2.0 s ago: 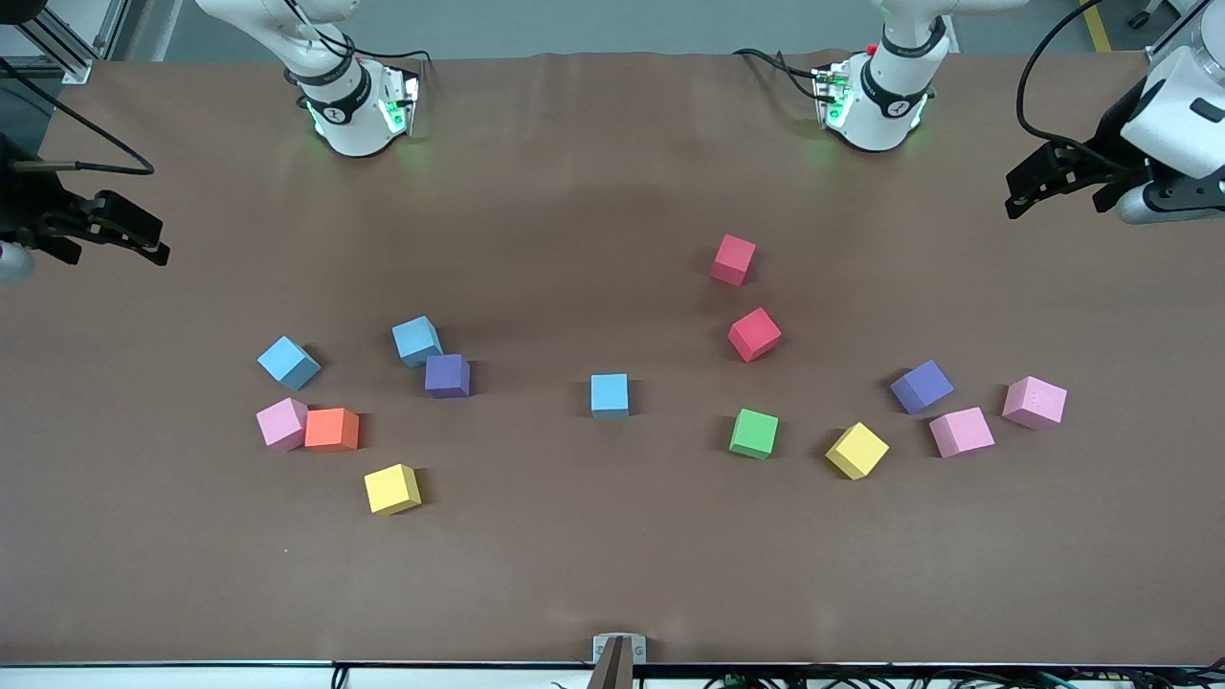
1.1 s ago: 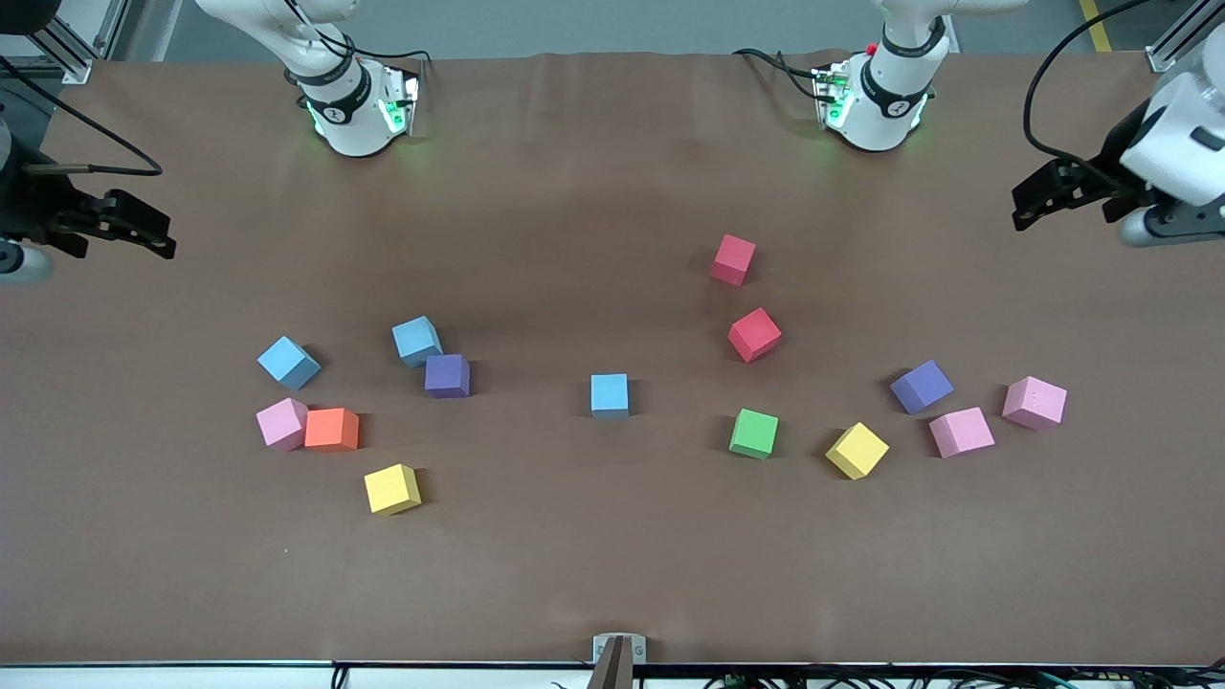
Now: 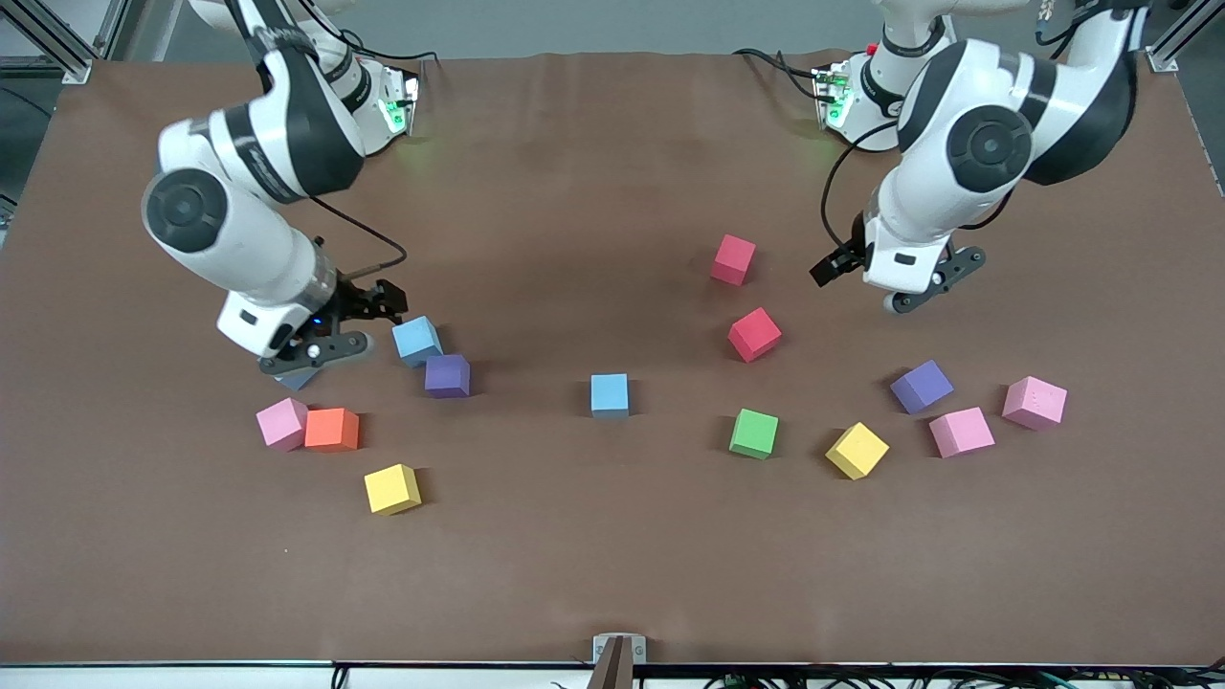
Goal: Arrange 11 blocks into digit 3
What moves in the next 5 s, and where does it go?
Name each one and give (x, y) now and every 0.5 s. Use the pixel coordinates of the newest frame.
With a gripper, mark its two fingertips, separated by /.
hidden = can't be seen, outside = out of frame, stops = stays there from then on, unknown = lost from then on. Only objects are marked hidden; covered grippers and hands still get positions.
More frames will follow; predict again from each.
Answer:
red cube: (733, 260) (733, 260) (733, 260) (733, 260) (732, 263) (701, 261) (661, 256) (627, 256) (624, 251) (624, 247) hidden
robot's left gripper: (823, 277)/(873, 245) (791, 276)/(824, 233) (767, 278)/(793, 235) (735, 279)/(755, 236) (720, 279)/(739, 238) (714, 282)/(728, 256) (645, 268)/(670, 251) (609, 256)/(638, 248) (609, 247)/(638, 244) (609, 246)/(638, 245) (596, 247)/(642, 246)
robot's right gripper: (335, 335)/(396, 319) (382, 361)/(437, 346) (398, 372)/(451, 358) (415, 376)/(467, 368) (420, 375)/(470, 368) (420, 374)/(469, 368) (428, 377)/(468, 371) (436, 380)/(465, 373) (445, 378)/(466, 356) (457, 359)/(468, 331) (472, 340)/(480, 313)

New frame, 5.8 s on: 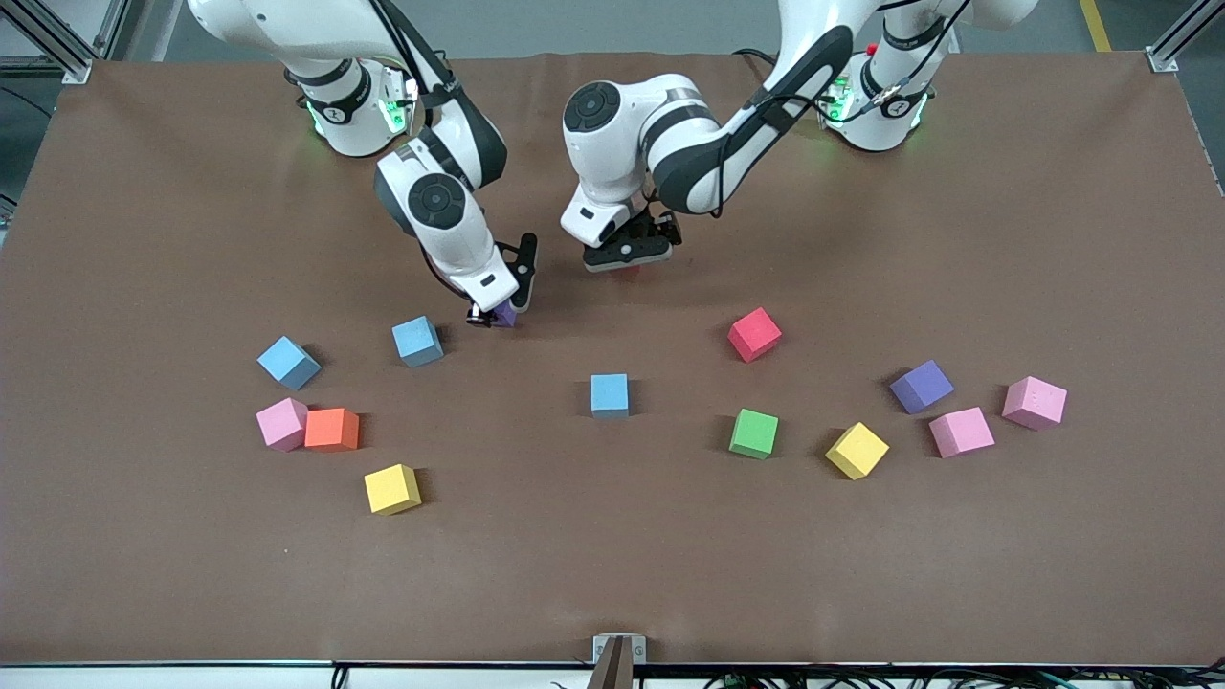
purple cube: (498, 306) (529, 277) (552, 254) (561, 249) (569, 247) (576, 245) (582, 245) stops
robot's left gripper: (612, 266)/(663, 257) (684, 351)/(736, 327) (736, 382)/(786, 354) (761, 394)/(811, 366) (774, 396)/(823, 367) (790, 388)/(837, 358) (783, 372)/(830, 346) (762, 364)/(807, 341) (749, 352)/(789, 325) (739, 347)/(777, 322) (743, 344)/(768, 327)
robot's right gripper: (490, 318)/(495, 291) (525, 287)/(525, 261) (548, 265)/(549, 240) (557, 262)/(557, 237) (565, 257)/(566, 233) (573, 258)/(575, 233) (579, 258)/(580, 233) stops

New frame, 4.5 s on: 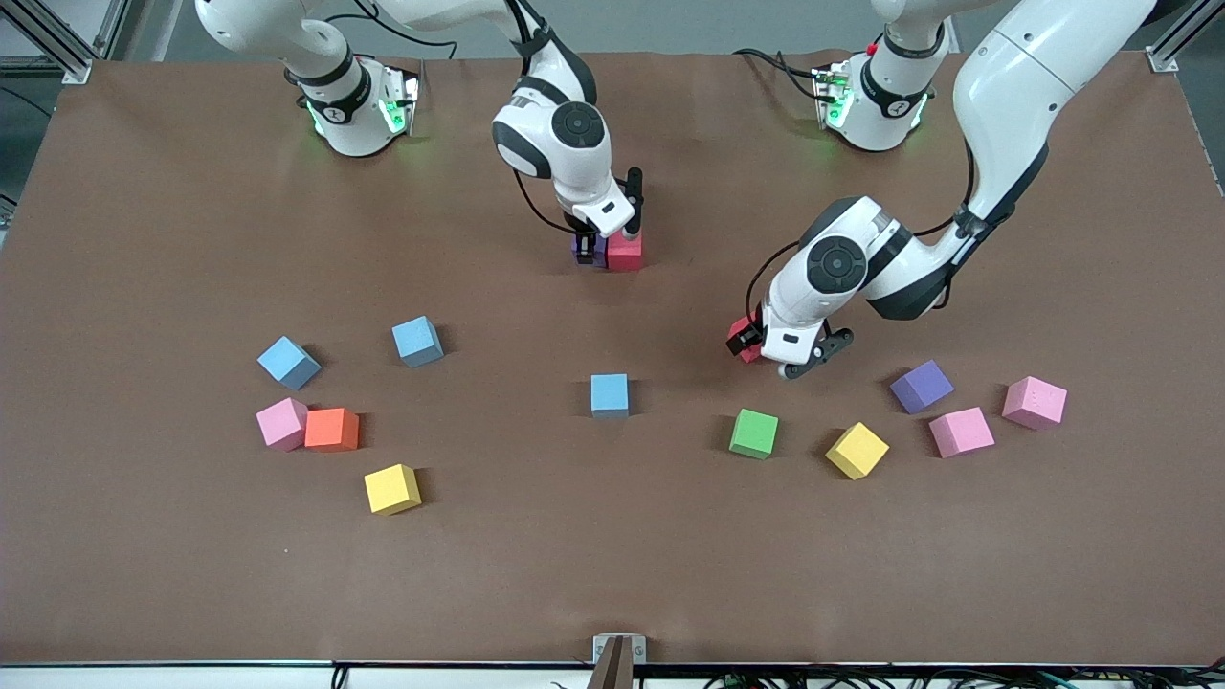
red cube: (752, 337) (751, 340) (747, 347) (734, 343) (714, 319) (693, 296) (678, 277) (664, 259) (664, 253) stops
robot's left gripper: (740, 347)/(778, 322) (743, 344)/(768, 327) (743, 359)/(763, 338) (728, 359)/(743, 334) (706, 341)/(712, 312) (688, 306)/(687, 276) (671, 281)/(669, 252) (663, 270)/(661, 243) stops
robot's right gripper: (587, 258)/(589, 233) (588, 258)/(589, 234) (588, 259)/(589, 235) (585, 266)/(587, 233) (572, 268)/(575, 225) (497, 299)/(517, 250) (392, 387)/(433, 340) (370, 445)/(423, 415) (342, 480)/(396, 459) (359, 484)/(410, 463) (362, 488)/(412, 467)

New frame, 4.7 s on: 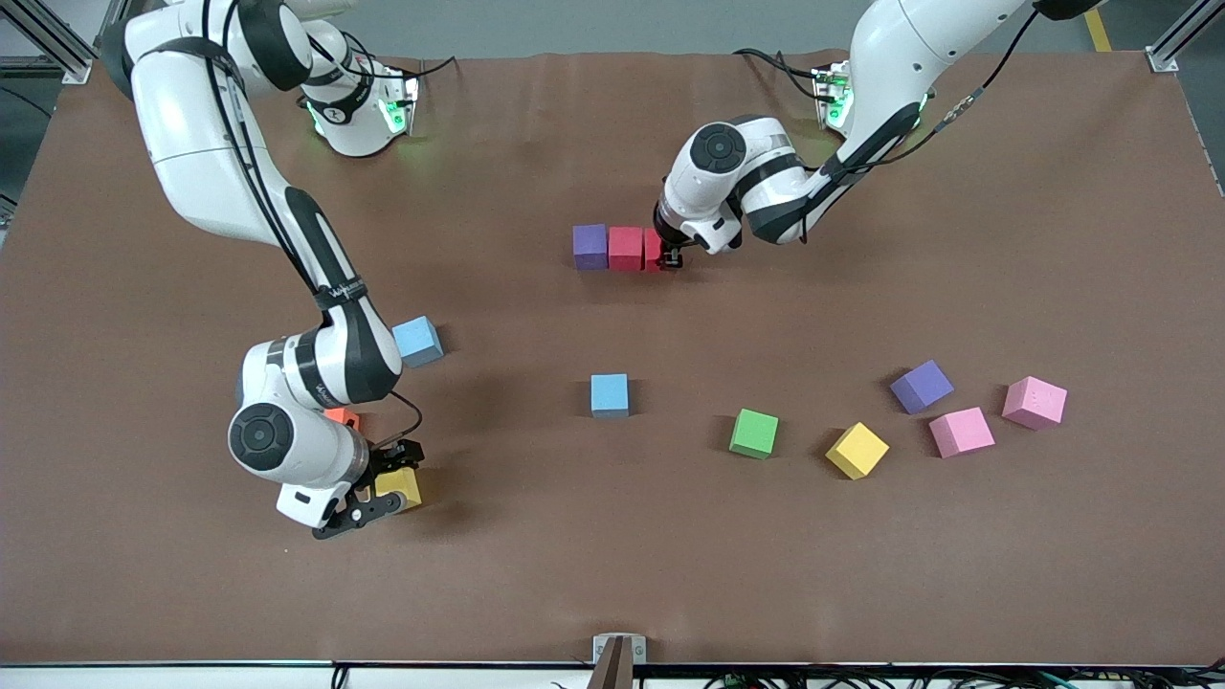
yellow cube: (392, 490) (396, 490) (402, 490) (414, 484) (463, 435) (513, 387) (557, 323) (573, 300) (579, 291) stops
robot's left gripper: (660, 263)/(660, 236) (658, 261)/(658, 234) (657, 260)/(656, 233) (654, 259)/(653, 232) (654, 261)/(653, 228) (652, 267)/(651, 223) (647, 261)/(647, 216) (645, 276)/(643, 229) (689, 324)/(685, 274) (757, 410)/(756, 355) (777, 446)/(793, 395)
robot's right gripper: (360, 485)/(411, 465) (365, 490)/(415, 469) (382, 495)/(426, 476) (392, 493)/(422, 480) (433, 449)/(464, 439) (498, 384)/(528, 378) (543, 325)/(571, 322) (557, 309)/(585, 306) (563, 296)/(591, 295) (569, 290)/(597, 288) (569, 289)/(598, 287)

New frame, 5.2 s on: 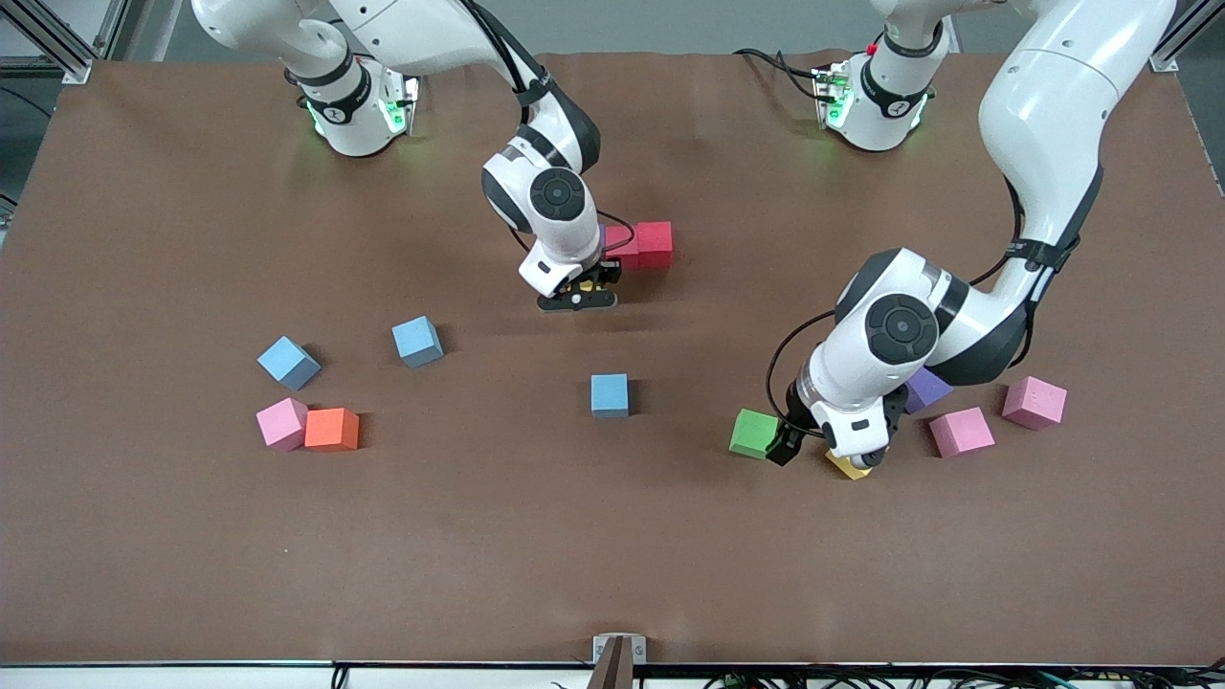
light blue cube: (417, 341) (417, 341) hidden hidden hidden (417, 343) (418, 343) (425, 343) (466, 344) (507, 346) (542, 342)
green cube: (754, 433) (754, 433) (754, 433) (754, 433) (754, 433) (755, 433) (762, 437) (770, 440) (786, 436) (802, 432) (810, 431)
robot's left gripper: (774, 451)/(797, 404) (772, 452)/(809, 415) (767, 448)/(810, 419) (738, 439)/(778, 407) (746, 451)/(769, 405) (751, 453)/(769, 406) (752, 448)/(763, 418) (773, 461)/(782, 430) (797, 459)/(806, 426) (805, 451)/(813, 417) (815, 453)/(823, 419)
robot's right gripper: (571, 288)/(599, 286) (569, 285)/(603, 283) (530, 299)/(584, 301) (420, 353)/(475, 341) (368, 365)/(416, 340) (381, 349)/(425, 326) (388, 346)/(432, 322) (401, 349)/(441, 327) (410, 350)/(438, 335) (463, 358)/(494, 345) (542, 340)/(573, 331)

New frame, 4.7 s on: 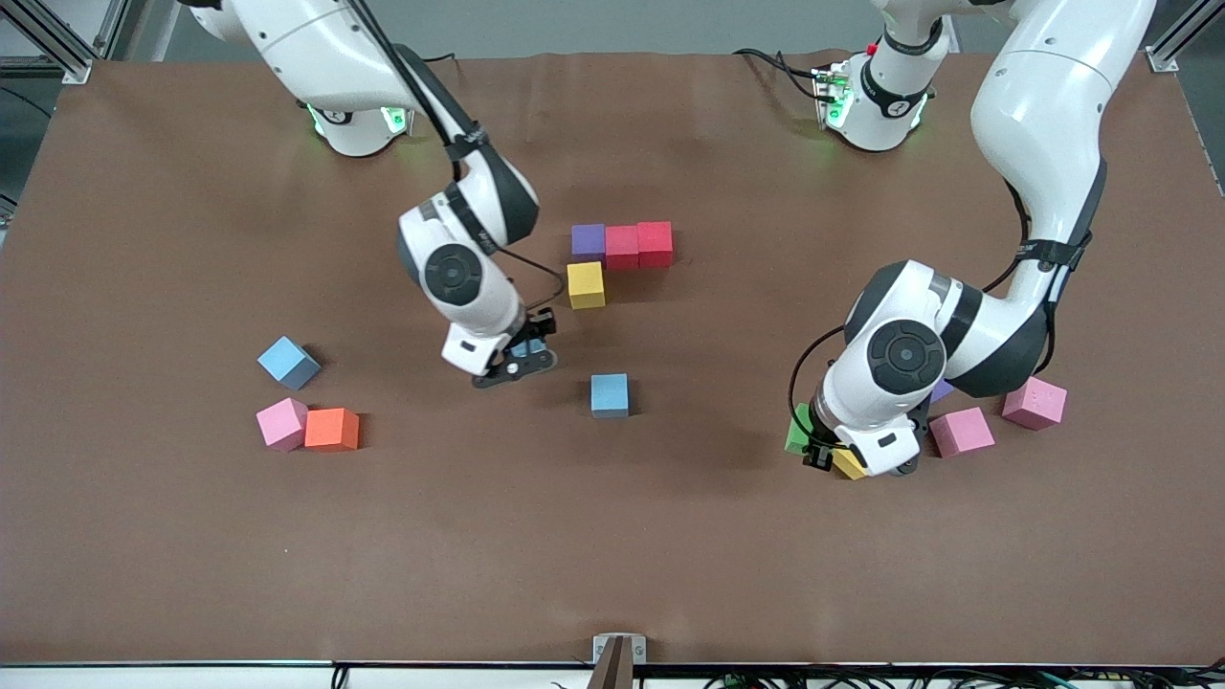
light blue cube: (526, 346) (556, 339) (586, 332) (589, 328) (590, 325) (591, 322) (590, 322) (586, 322) hidden hidden (586, 316)
green cube: (810, 431) (810, 431) (810, 431) (811, 432) (813, 433) (815, 434) (814, 433) (809, 429) (786, 419) (755, 402) (754, 398)
robot's left gripper: (810, 452)/(819, 418) (815, 452)/(822, 419) (811, 453)/(819, 420) (808, 452)/(815, 419) (812, 454)/(819, 420) (817, 455)/(824, 422) (817, 455)/(824, 422) (809, 451)/(817, 419) (798, 446)/(806, 414) (752, 422)/(757, 390) (754, 419)/(758, 386)
robot's right gripper: (508, 349)/(539, 338) (558, 334)/(589, 327) (570, 331)/(601, 325) (573, 327)/(604, 320) (576, 321)/(606, 316) (575, 321)/(606, 315) (573, 318)/(603, 313) (561, 318)/(607, 310) (566, 333)/(617, 326) (587, 367)/(638, 360) (582, 391)/(633, 385)

